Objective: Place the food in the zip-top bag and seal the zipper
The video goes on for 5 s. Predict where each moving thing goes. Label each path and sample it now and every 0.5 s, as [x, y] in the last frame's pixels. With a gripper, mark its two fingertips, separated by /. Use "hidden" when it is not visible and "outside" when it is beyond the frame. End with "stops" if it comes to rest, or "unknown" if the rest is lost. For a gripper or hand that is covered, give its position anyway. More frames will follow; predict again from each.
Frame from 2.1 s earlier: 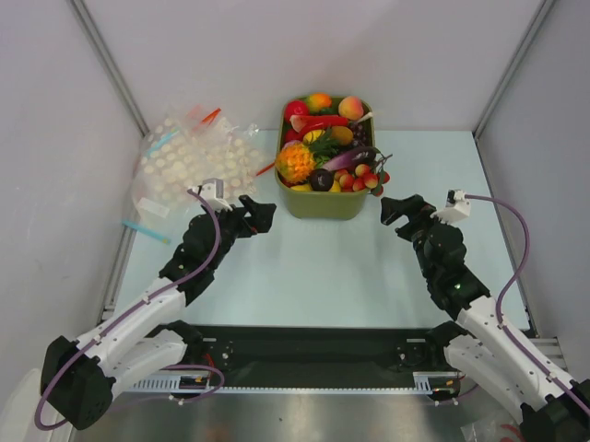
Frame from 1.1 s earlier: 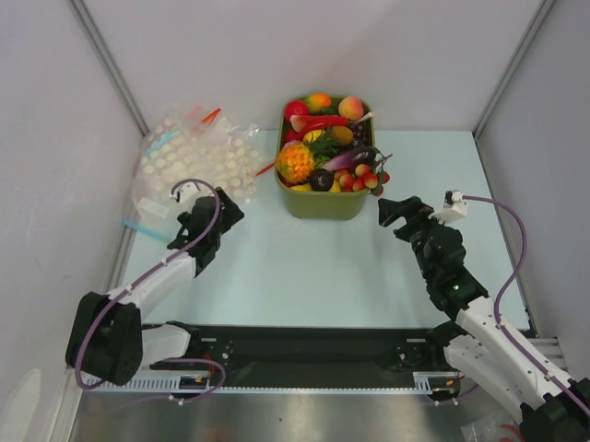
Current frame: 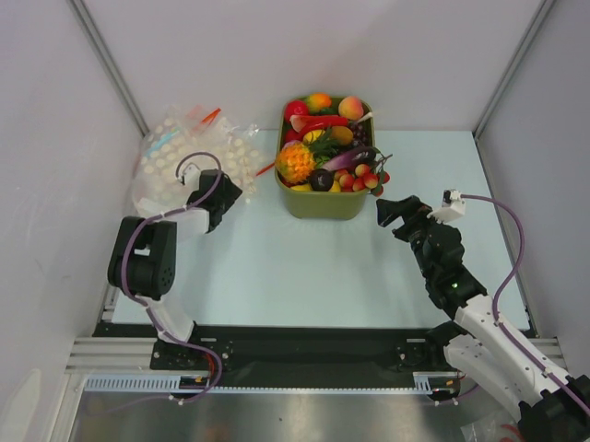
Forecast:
clear zip-top bag with white dots: [221, 168] [221, 168] [225, 180] [229, 196] [246, 212] [267, 220] [283, 228] [299, 230] [311, 232] [302, 253] [300, 256]
robot's left gripper: [222, 205]/[235, 189] [233, 195]/[236, 191] [230, 187]/[230, 187] [234, 197]/[234, 197] [235, 209]/[235, 209] [264, 220]/[264, 220] [281, 222]/[281, 222] [297, 226]/[297, 226] [308, 231]/[308, 231] [295, 224]/[305, 237] [281, 214]/[298, 232]
robot's right gripper: [380, 200]/[403, 211] [380, 200]/[403, 211] [379, 200]/[402, 211] [371, 204]/[394, 211] [336, 226]/[353, 218] [302, 253]/[311, 239] [296, 261]/[306, 241] [303, 253]/[320, 229] [309, 250]/[319, 232] [311, 247]/[311, 247] [302, 254]/[302, 254]

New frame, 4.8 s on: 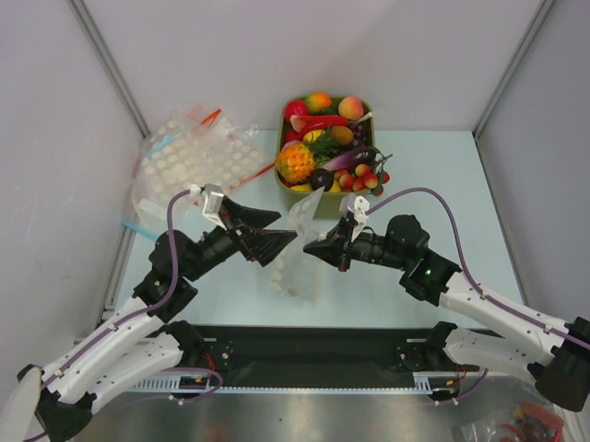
clear zip-top bag with white dots: [299, 247] [301, 274] [307, 278] [308, 274] [308, 269] [309, 271] [309, 269] [311, 271] [309, 277] [311, 284] [314, 289]
robot's left gripper: [281, 214]/[296, 231] [272, 211]/[287, 238] [292, 218]/[304, 244] [308, 235]/[311, 245] [309, 239]/[309, 239] [310, 239]/[310, 239] [310, 239]/[310, 239] [310, 234]/[314, 246] [309, 228]/[316, 251] [319, 237]/[323, 255] [319, 252]/[319, 252]
robot's right gripper: [304, 248]/[304, 248] [303, 268]/[303, 268] [307, 272]/[307, 272] [314, 267]/[314, 267] [319, 266]/[324, 250] [337, 252]/[339, 246] [335, 250]/[337, 246] [334, 248]/[334, 248] [324, 252]/[324, 252] [333, 248]/[333, 248] [329, 258]/[332, 249]

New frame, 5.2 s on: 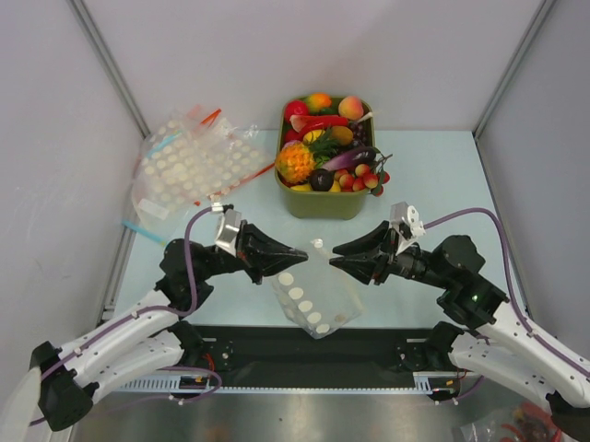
clear zip-top bag with white dots: [315, 289] [315, 285] [311, 287] [315, 286] [314, 287] [314, 288] [314, 279] [317, 247] [326, 231] [330, 213] [316, 228]
robot's left gripper: [307, 255]/[307, 255] [303, 253]/[303, 253] [303, 253]/[303, 253] [304, 253]/[304, 253] [303, 255]/[303, 255] [303, 255]/[303, 255] [301, 243]/[302, 250] [277, 211]/[295, 220] [284, 215]/[305, 225] [280, 209]/[299, 217] [316, 227]/[331, 241]
robot's right gripper: [330, 259]/[332, 250] [331, 257]/[332, 256] [327, 259]/[328, 256] [335, 255]/[338, 248] [326, 259]/[328, 252] [324, 267]/[325, 259] [318, 266]/[318, 266] [340, 226]/[340, 226] [341, 221]/[341, 221] [349, 213]/[349, 213] [332, 226]/[332, 226]

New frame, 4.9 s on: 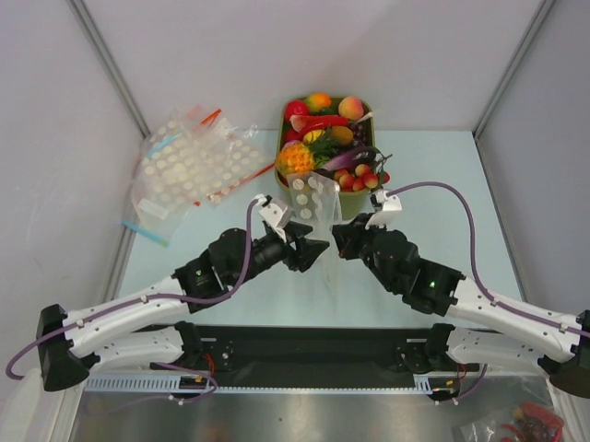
clear zip-top bag with white dots: [317, 227] [315, 229] [321, 225] [326, 220] [318, 225] [310, 228] [312, 225] [316, 221] [320, 213] [303, 213] [294, 203]
robot's left gripper: [313, 229]/[329, 242] [323, 229]/[338, 242] [316, 225]/[334, 240] [323, 233]/[338, 247] [321, 229]/[335, 240] [314, 226]/[314, 226] [308, 227]/[312, 229] [319, 234]/[321, 235] [305, 227]/[305, 227] [280, 217]/[280, 217] [267, 212]/[267, 212]
robot's right gripper: [333, 226]/[333, 226] [329, 229]/[329, 229] [339, 221]/[339, 221] [340, 219]/[340, 219] [334, 222]/[334, 222] [324, 228]/[324, 228] [321, 229]/[321, 229] [330, 221]/[330, 221] [319, 226]/[327, 227] [315, 227]/[323, 227] [316, 222]/[324, 222]

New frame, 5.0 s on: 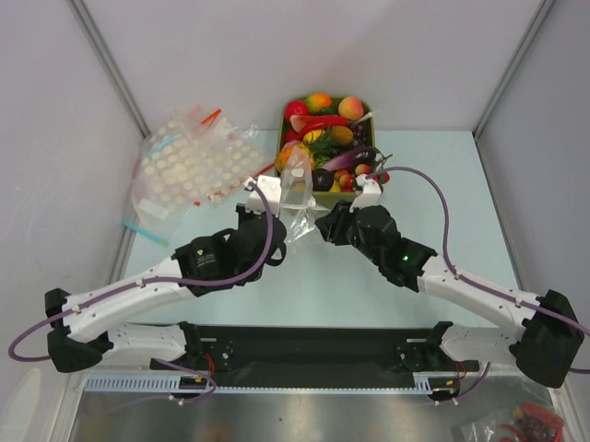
clear zip-top bag with white dots: [294, 203] [295, 213] [294, 221] [272, 220] [261, 221] [261, 222] [264, 231] [265, 236] stops
robot's left gripper: [266, 211]/[266, 211] [280, 220]/[280, 220] [277, 224]/[277, 224] [242, 225]/[242, 225] [245, 229]/[245, 229] [230, 222]/[230, 222] [246, 227]/[246, 227] stops
robot's right gripper: [317, 221]/[325, 221] [302, 237]/[311, 234] [300, 238]/[312, 233] [300, 238]/[313, 230] [300, 241]/[318, 228] [308, 237]/[327, 225] [322, 216]/[348, 212] [316, 161]/[340, 177] [310, 150]/[333, 169] [306, 140]/[326, 158] [314, 138]/[317, 141]

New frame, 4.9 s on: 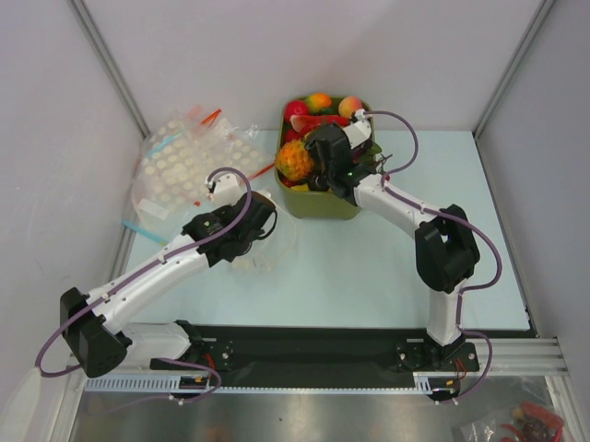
clear zip-top bag with white dots: [264, 236] [264, 236] [264, 236] [269, 239] [282, 241] [293, 246] [300, 248] [299, 251] [292, 253] [298, 249] [308, 249]
toy pineapple: [302, 156] [301, 152] [293, 141] [328, 170] [343, 206] [342, 225] [324, 231] [321, 233] [326, 234] [332, 235] [332, 235]
robot's left gripper: [247, 225]/[247, 225] [247, 225]/[247, 225] [247, 225]/[247, 225] [257, 229]/[257, 229] [277, 232]/[277, 232] [297, 238]/[297, 238] [303, 241]/[303, 241] [299, 244]/[299, 244] [302, 240]/[302, 240] [316, 234]/[316, 234] [318, 232]/[318, 232]
robot's right gripper: [312, 138]/[320, 145] [313, 137]/[317, 140] [306, 124]/[310, 126] [345, 151]/[349, 153] [368, 200]/[372, 201] [355, 204]/[359, 204] [333, 211]/[337, 211] [328, 212]/[334, 212] [333, 213]/[339, 213] [343, 213]/[349, 214] [333, 216]/[339, 215]

